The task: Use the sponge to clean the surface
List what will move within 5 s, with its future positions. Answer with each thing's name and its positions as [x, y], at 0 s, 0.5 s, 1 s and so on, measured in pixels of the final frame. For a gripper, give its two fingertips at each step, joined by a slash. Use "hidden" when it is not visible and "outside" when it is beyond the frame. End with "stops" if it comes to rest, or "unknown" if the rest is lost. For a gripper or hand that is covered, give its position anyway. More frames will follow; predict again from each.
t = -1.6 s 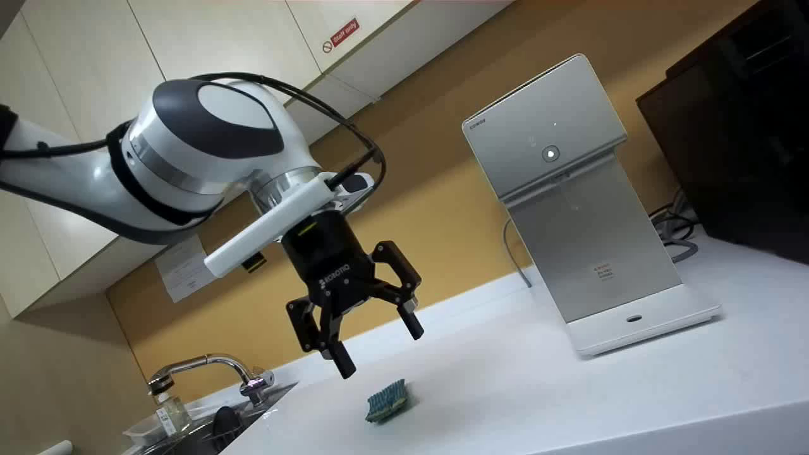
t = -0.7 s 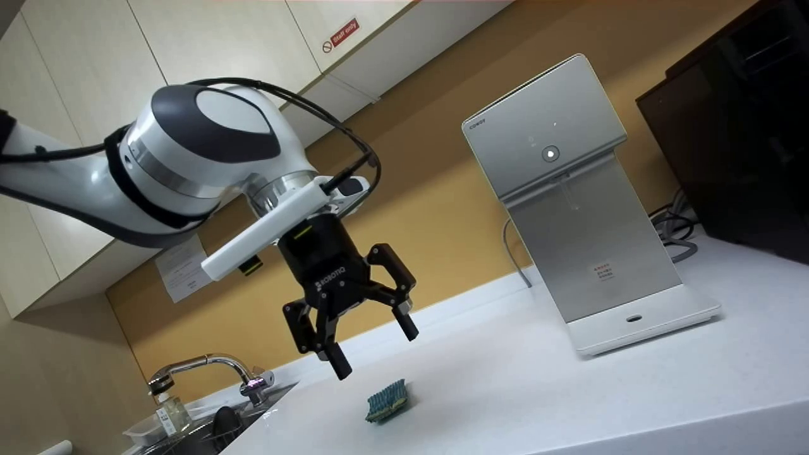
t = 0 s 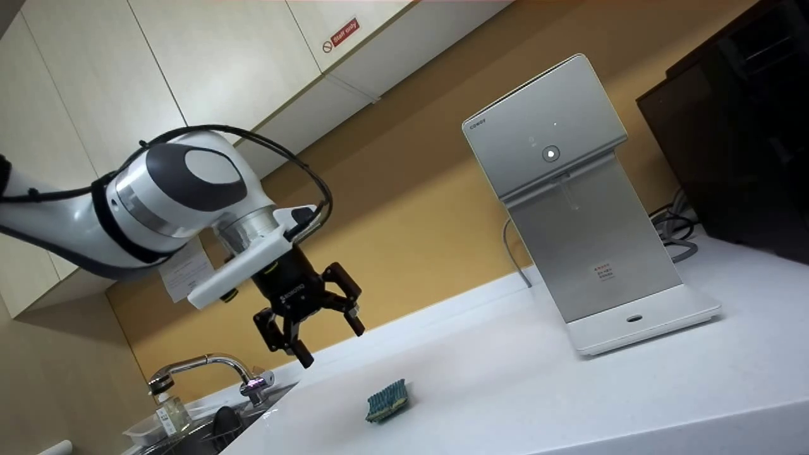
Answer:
green and yellow sponge: [388, 402] [388, 402] [388, 402] [388, 402] [388, 402] [389, 401] [396, 398] [414, 386] [450, 367] [406, 376] [395, 384]
gripper: [360, 333]/[312, 363] [357, 335]/[311, 363] [357, 340]/[314, 368] [378, 341]/[340, 367] [401, 357]/[363, 381] [413, 382]/[381, 402] [403, 392]/[391, 399] [417, 383]/[416, 384] [453, 365]/[452, 366] [403, 377]/[402, 377] [389, 387]/[388, 387]

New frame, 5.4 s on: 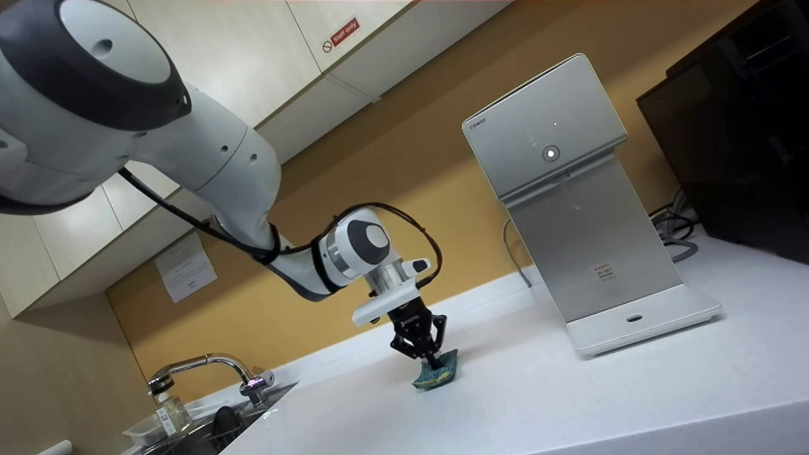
green and yellow sponge: [437, 372] [428, 390] [400, 410] [359, 425] [388, 401] [435, 386] [427, 413] [400, 439] [350, 454] [336, 450] [367, 409]
gripper: [439, 372]/[438, 373] [456, 381]/[455, 381] [403, 416]/[401, 416] [355, 430]/[354, 430] [393, 399]/[392, 399] [445, 383]/[444, 384] [440, 408]/[439, 408] [406, 448]/[405, 448] outside outside [370, 413]/[369, 413]

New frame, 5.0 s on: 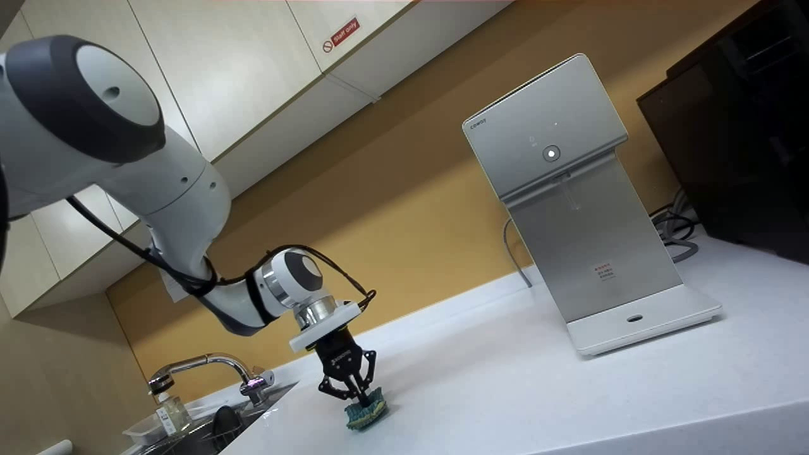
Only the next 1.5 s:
green and yellow sponge: [367, 409] [397, 391] [394, 398] [391, 400]
gripper: [370, 413]/[369, 413] [402, 393]/[401, 394] [401, 397]/[394, 400] [389, 371]/[361, 386]

